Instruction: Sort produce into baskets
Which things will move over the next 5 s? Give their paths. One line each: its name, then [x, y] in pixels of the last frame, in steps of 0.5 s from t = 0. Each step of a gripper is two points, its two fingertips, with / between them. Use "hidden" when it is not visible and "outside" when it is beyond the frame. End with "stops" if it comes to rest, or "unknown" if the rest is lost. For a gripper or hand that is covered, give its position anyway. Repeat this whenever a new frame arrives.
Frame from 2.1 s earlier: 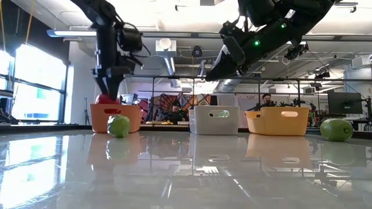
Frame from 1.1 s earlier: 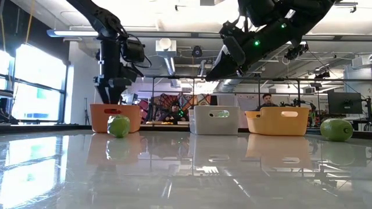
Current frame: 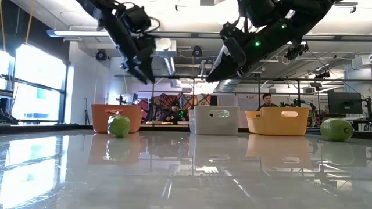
green lime: [337, 130] [337, 130] [337, 130] [337, 130] [337, 130] [337, 130] [337, 130] [341, 131] [306, 113] hidden hidden
robot's left gripper: [147, 84]/[153, 83] [166, 70]/[171, 66] [161, 62]/[162, 55] [149, 58]/[143, 49] [144, 60]/[139, 51] [144, 59]/[139, 51] [145, 57]/[139, 50] [145, 57]/[139, 50] [145, 58]/[140, 51] [145, 60]/[139, 52] [144, 64]/[139, 57]
robot's right gripper: [206, 81]/[206, 81] [207, 82]/[207, 82] [201, 98]/[201, 98] [177, 90]/[179, 91] [239, 94]/[244, 92] [316, 109]/[319, 101] [335, 130]/[334, 122] [344, 134]/[342, 127] [313, 115]/[313, 111] [260, 89]/[264, 86] [265, 111]/[270, 109]

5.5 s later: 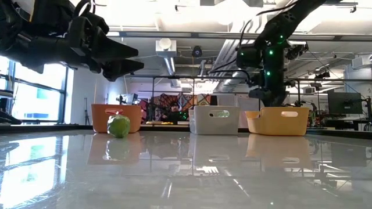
green cucumber: [119, 126] [119, 126] [119, 126] [119, 126] [119, 126] [119, 126] [119, 126] [119, 126] [121, 124] [125, 121] [150, 95]
robot's left gripper: [144, 66]/[138, 54] [144, 66]/[139, 54] [146, 61]/[142, 53] [149, 57]/[147, 53] [142, 67]/[141, 66] [124, 89]/[113, 88] [124, 101]/[107, 115] [131, 112]/[114, 129] [128, 124]/[116, 135] [138, 117]/[131, 123] [171, 78]/[167, 78]
robot's right gripper: [270, 117]/[274, 115] [262, 112]/[269, 109] [252, 91]/[257, 88] [229, 87]/[229, 87] [234, 86]/[234, 86] [234, 85]/[234, 85] [234, 84]/[234, 84] [234, 84]/[234, 84] [234, 84]/[234, 84] [235, 86]/[235, 86] [230, 87]/[233, 87]

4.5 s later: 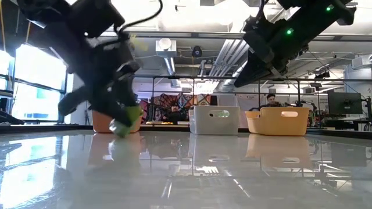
green cucumber: [125, 121] [150, 95] [166, 60] [163, 54] [161, 49] [159, 45] [157, 40] [156, 36] [157, 35] [166, 36] [184, 50]
robot's left gripper: [138, 117]/[131, 123] [171, 78]/[167, 78] [171, 44]/[167, 39] [166, 41]/[162, 35] [163, 30]/[158, 24] [162, 26]/[156, 20] [161, 21]/[154, 15] [158, 16]/[150, 10] [160, 18]/[153, 11] [163, 19]/[155, 11] [145, 25]/[142, 18]
robot's right gripper: [235, 86]/[235, 86] [230, 87]/[233, 87] [212, 91]/[219, 91] [182, 65]/[191, 73] [162, 43]/[174, 51] [158, 39]/[167, 46] [157, 37]/[167, 42] [157, 35]/[168, 39] [154, 32]/[159, 39] [160, 36]/[164, 40] [178, 44]/[183, 48]

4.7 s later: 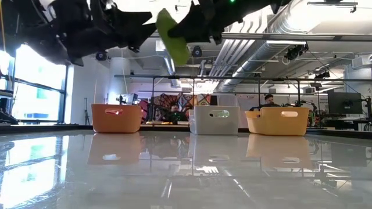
green cucumber: [173, 37] [192, 59] [201, 82] [210, 106] [213, 113] [214, 115] stops
robot's left gripper: [159, 25]/[153, 16] [141, 25]/[138, 18] [142, 28]/[139, 21] [142, 30]/[140, 23] [142, 31]/[140, 25] [143, 34]/[141, 27] [147, 47]/[145, 42] [151, 72]/[153, 70] [133, 82]/[133, 82] [96, 103]/[96, 103] [100, 111]/[100, 111]
robot's right gripper: [170, 37]/[174, 41] [187, 56]/[193, 59] [198, 87]/[204, 90] [199, 104]/[206, 107] [195, 99]/[208, 105] [233, 96]/[235, 95] [239, 115]/[239, 115] [232, 90]/[232, 90] [224, 85]/[224, 85] [222, 81]/[222, 81] [222, 81]/[222, 81]

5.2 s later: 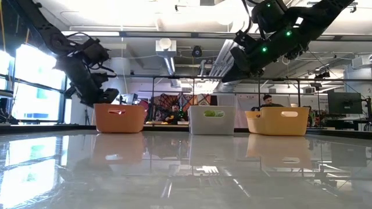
robot's left gripper: [103, 111]/[103, 111] [115, 94]/[115, 94] [132, 65]/[132, 65] [132, 46]/[132, 46] [128, 35]/[128, 35] [118, 31]/[118, 31] [111, 41]/[111, 41] [98, 46]/[98, 46] [97, 50]/[97, 50] [99, 58]/[99, 58] [99, 59]/[99, 59]
robot's right gripper: [222, 81]/[222, 81] [218, 76]/[218, 76] [223, 80]/[223, 80] [241, 69]/[241, 69] [271, 57]/[271, 57] [282, 54]/[282, 54] [285, 59]/[285, 59] [285, 60]/[285, 60] stops

